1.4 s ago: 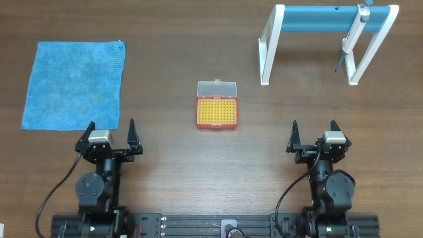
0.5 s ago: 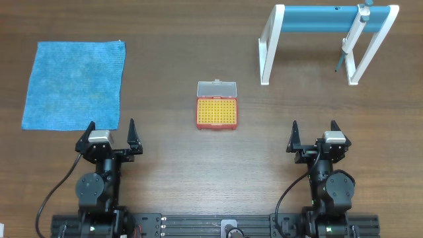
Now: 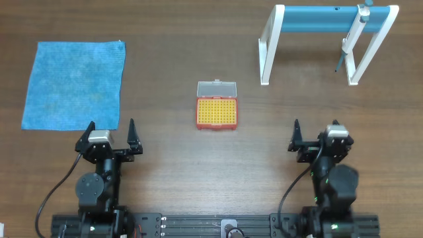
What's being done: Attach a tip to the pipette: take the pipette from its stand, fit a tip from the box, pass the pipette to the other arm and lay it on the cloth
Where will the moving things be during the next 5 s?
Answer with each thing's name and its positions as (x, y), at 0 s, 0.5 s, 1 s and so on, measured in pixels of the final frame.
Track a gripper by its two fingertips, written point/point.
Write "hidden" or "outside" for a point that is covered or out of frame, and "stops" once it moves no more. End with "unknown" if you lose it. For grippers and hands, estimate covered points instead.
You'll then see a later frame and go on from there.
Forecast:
white and blue pipette: (354, 32) (354, 32) (354, 32) (354, 32) (354, 32) (354, 32) (355, 31) (361, 25) (347, 21) (284, 42) (230, 76)
robot's right gripper: (299, 119)/(334, 121) (339, 76)/(375, 75) (338, 46)/(369, 43) (334, 42)/(364, 38) (343, 37)/(365, 35) (348, 36)/(358, 36) (352, 36)/(355, 36) (353, 35)/(356, 35) (368, 18)/(371, 18) (272, 49)/(273, 47) (218, 90)/(218, 88)

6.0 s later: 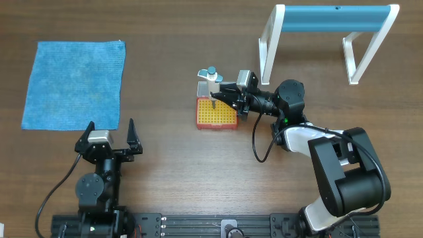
white and blue pipette: (211, 83) (214, 83) (215, 83) (215, 84) (214, 84) (215, 82) (216, 78) (202, 71) (188, 65) (185, 69) (186, 74)
yellow pipette tip: (215, 111) (215, 111) (215, 111) (215, 111) (215, 111) (215, 110) (214, 109) (205, 114) (196, 119) (197, 127) (201, 134)
robot's left gripper: (93, 119)/(130, 117) (93, 119)/(130, 117) (93, 119)/(130, 117) (93, 119)/(130, 117) (93, 119)/(130, 117) (93, 119)/(130, 117) (93, 119)/(130, 117) (93, 119)/(130, 117) (93, 119)/(130, 117) (131, 114)/(159, 130) (124, 113)/(124, 132)
robot's right gripper: (214, 90)/(214, 89) (217, 91)/(217, 89) (217, 90)/(217, 89) (217, 91)/(217, 90) (217, 92)/(217, 91) (217, 93)/(217, 91) (217, 86)/(217, 84) (218, 55)/(218, 53) (193, 74)/(193, 73) (191, 77)/(191, 76) (193, 85)/(193, 84)

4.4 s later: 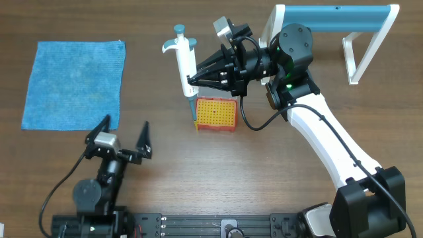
white and blue pipette: (185, 67) (186, 73) (186, 77) (186, 79) (184, 81) (182, 79) (181, 76) (178, 85) (152, 87) (110, 81) (87, 76)
yellow pipette tip: (196, 126) (200, 134) (203, 136) (205, 143) (204, 147) (204, 145) (204, 142) (200, 149) (173, 157) (123, 155) hidden
robot's left gripper: (111, 112)/(146, 120) (125, 115)/(127, 136) (164, 63)/(165, 74) (203, 66)/(204, 76) (198, 65)/(199, 71) (195, 65)/(196, 69) (192, 62)/(192, 65) (189, 73)/(192, 72) (144, 71)/(150, 68) (123, 71)/(130, 69) (85, 73)/(92, 72)
robot's right gripper: (191, 77)/(191, 76) (193, 84)/(192, 82) (194, 87)/(193, 86) (193, 89)/(193, 88) (191, 91)/(191, 90) (190, 89)/(190, 88) (194, 98)/(188, 85) (257, 54)/(255, 39) (361, 30)/(372, 14) (381, 33)/(407, 29) (327, 142)/(373, 148)

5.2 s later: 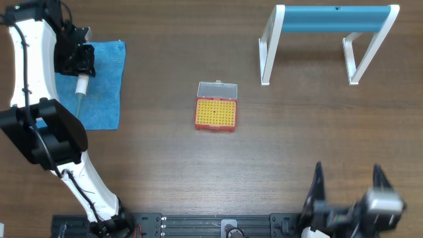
white and blue pipette: (83, 74) (85, 67) (88, 65) (94, 67) (100, 69) (103, 70) (106, 71) stops
yellow pipette tip: hidden hidden (84, 114) (90, 115) (96, 116) (99, 117) (101, 117) stops
robot's left gripper: (86, 68)/(93, 68) (88, 58)/(94, 58) (89, 54)/(95, 54) (101, 57)/(107, 57) (102, 59)/(108, 59) (100, 60)/(116, 60) (79, 44)/(104, 43) (3, 59)/(65, 63) (41, 102)/(95, 102) (91, 110)/(132, 115) (96, 119)/(132, 117)
robot's right gripper: (322, 161)/(375, 164) (298, 144)/(342, 133) (299, 128)/(334, 119) (296, 130)/(329, 122) stops

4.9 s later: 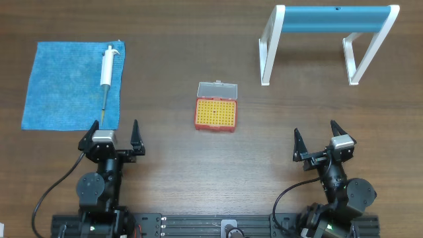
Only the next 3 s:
robot's right gripper: (297, 129)/(330, 122) (297, 129)/(330, 122) (295, 130)/(328, 122) (287, 125)/(323, 119) (301, 121)/(337, 122) stops

